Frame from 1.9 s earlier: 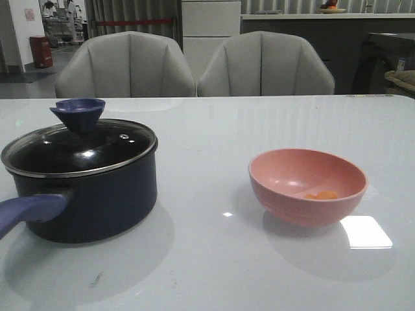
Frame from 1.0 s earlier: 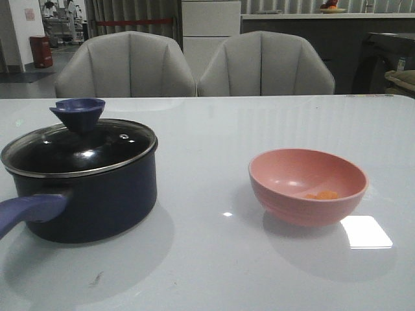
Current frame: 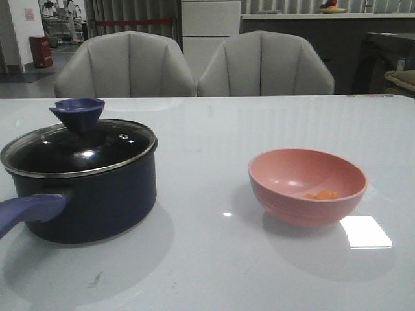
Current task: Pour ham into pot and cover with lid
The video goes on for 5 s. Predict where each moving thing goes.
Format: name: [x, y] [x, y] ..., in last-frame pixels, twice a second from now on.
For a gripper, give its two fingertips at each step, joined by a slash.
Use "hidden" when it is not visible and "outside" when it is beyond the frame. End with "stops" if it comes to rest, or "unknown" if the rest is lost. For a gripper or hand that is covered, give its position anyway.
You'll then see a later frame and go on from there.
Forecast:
glass lid with blue knob: [79, 143] [79, 143] [79, 143] [79, 143] [79, 143] [79, 143] [79, 143] [79, 143] [89, 132] [19, 97] hidden
left gripper: outside outside outside [0, 40]/[51, 39] [31, 84]/[98, 81] [46, 117]/[116, 115] [50, 128]/[114, 126] [54, 126]/[114, 124] [63, 116]/[121, 114] [5, 82]/[25, 79] outside

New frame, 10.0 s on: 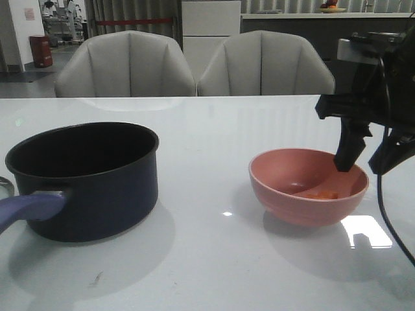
pink bowl: [308, 187] [299, 175] [274, 137] [149, 27] [66, 27] [70, 40] [99, 38] [163, 54] [257, 101] [287, 143] [318, 184]
orange ham slices: [322, 197] hidden [276, 151] [144, 59] [76, 65] hidden hidden hidden hidden hidden hidden
right gripper: [342, 168]/[376, 171] [332, 177]/[347, 180] [306, 132]/[322, 134] [181, 10]/[196, 14] [84, 32]/[98, 39] [79, 70]/[92, 75] [128, 48]/[142, 51] [199, 50]/[216, 52] [284, 90]/[304, 93] [316, 108]/[341, 108] [348, 126]/[378, 124]

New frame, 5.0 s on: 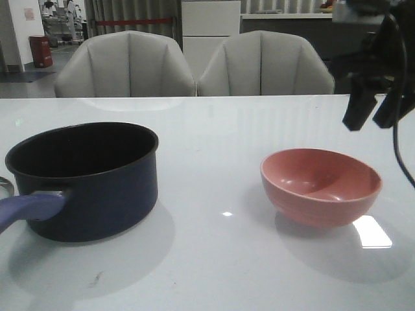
glass lid with blue knob: [5, 187] [5, 187] [5, 187] [5, 187] [5, 187] [5, 187] [5, 187] [5, 187] [5, 187] [4, 177] [6, 133]

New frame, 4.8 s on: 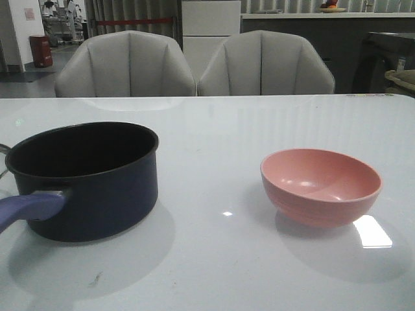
glass lid with blue knob: [3, 159] [13, 76] [55, 125] [73, 137] [77, 140] [80, 142] stops
left gripper: outside outside [26, 106]/[74, 115] [47, 121]/[94, 129] [51, 124]/[99, 132] [55, 127]/[103, 133] [57, 128]/[108, 135] [66, 96]/[118, 101] outside outside outside

